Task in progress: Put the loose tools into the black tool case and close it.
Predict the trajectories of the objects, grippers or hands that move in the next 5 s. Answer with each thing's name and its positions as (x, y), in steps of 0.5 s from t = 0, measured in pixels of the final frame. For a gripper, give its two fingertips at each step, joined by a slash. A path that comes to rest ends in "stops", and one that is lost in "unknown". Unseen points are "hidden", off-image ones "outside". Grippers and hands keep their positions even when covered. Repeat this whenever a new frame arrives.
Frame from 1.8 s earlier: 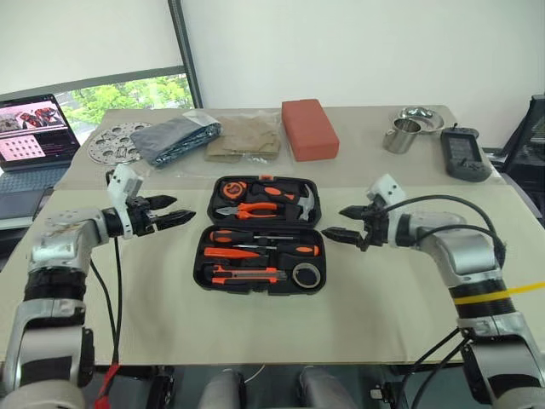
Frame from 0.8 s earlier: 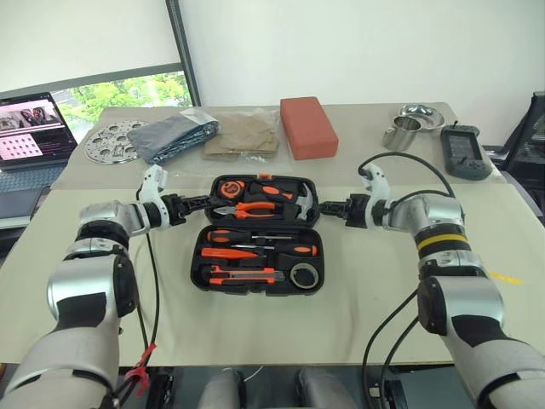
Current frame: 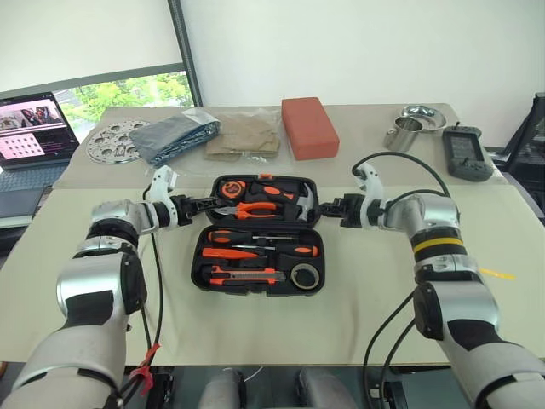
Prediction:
black tool case with orange latch: (261, 236) (262, 236) (264, 234) (265, 228) (271, 216) (278, 222) (279, 231) (281, 233) (284, 232) (284, 227) (284, 220)
left gripper: (215, 206)/(227, 202) (214, 206)/(221, 202) (211, 204)/(214, 201) (209, 199)/(213, 197) (212, 191)/(215, 192) (216, 199)/(216, 210) (203, 202)/(208, 230) (221, 175)/(230, 211) (255, 181)/(264, 214) (270, 200)/(276, 229) (267, 196)/(275, 225)
right gripper: (313, 211)/(308, 209) (315, 211)/(311, 208) (318, 208)/(315, 205) (323, 206)/(321, 204) (331, 199)/(329, 198) (338, 199)/(340, 213) (361, 211)/(358, 228) (347, 233)/(340, 247) (317, 257)/(309, 269) (316, 256)/(305, 263) (331, 233)/(313, 244)

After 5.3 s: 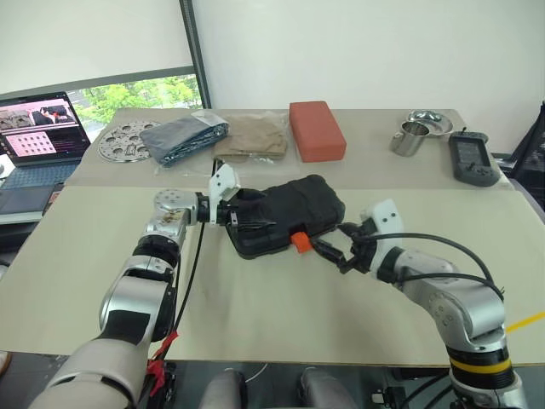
black tool case with orange latch: (285, 217) (283, 217) (281, 217) (278, 210) (279, 208) (283, 208) stops
left gripper: (267, 195)/(277, 223) (274, 195)/(283, 223) (278, 195)/(288, 223) (278, 194)/(287, 222) (265, 187)/(278, 211) (260, 184)/(273, 209) (262, 185)/(275, 210) (263, 185)/(276, 211) stops
right gripper: (336, 225)/(310, 240) (317, 236)/(297, 249) (305, 241)/(291, 250) (300, 237)/(286, 243) (303, 233)/(289, 239) (307, 234)/(293, 240) (309, 235)/(295, 240) (308, 233)/(294, 238) (309, 229)/(294, 236) (316, 231)/(298, 240) (313, 237)/(303, 243)

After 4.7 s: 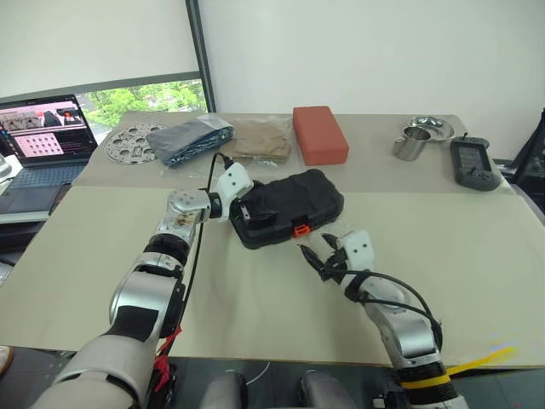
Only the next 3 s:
right gripper: (321, 233)/(300, 245) (308, 239)/(305, 241) (306, 236)/(303, 238) (304, 233)/(300, 235) (304, 229)/(301, 231) (315, 221)/(309, 225) (326, 213)/(318, 219)

